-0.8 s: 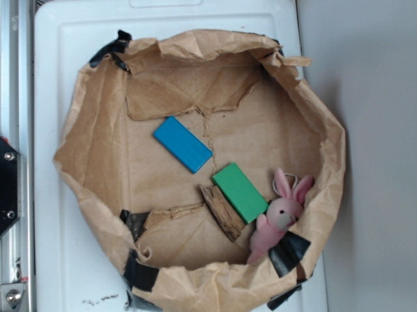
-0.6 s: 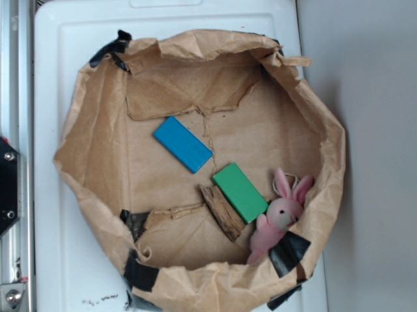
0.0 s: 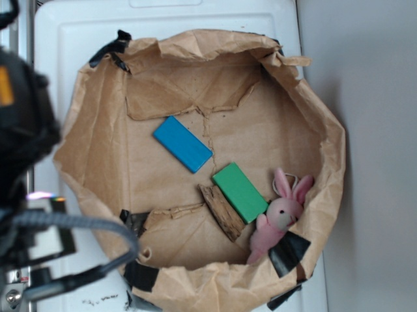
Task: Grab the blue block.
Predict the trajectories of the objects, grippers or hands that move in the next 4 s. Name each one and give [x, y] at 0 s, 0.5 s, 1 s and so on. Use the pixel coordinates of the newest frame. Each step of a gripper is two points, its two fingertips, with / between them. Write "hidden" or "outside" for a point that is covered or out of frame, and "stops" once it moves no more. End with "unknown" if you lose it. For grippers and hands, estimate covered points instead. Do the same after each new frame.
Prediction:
blue block: [183, 144] [183, 144] [183, 144] [183, 144] [183, 144] [182, 146] [178, 144] [171, 135] [161, 119]
black robot gripper: outside [99, 177]/[111, 97] [137, 167]/[160, 97] [169, 160]/[200, 99] [171, 162]/[201, 112] [173, 161]/[194, 130] [171, 157]/[187, 131] [166, 149]/[180, 123] [167, 136]/[169, 102]

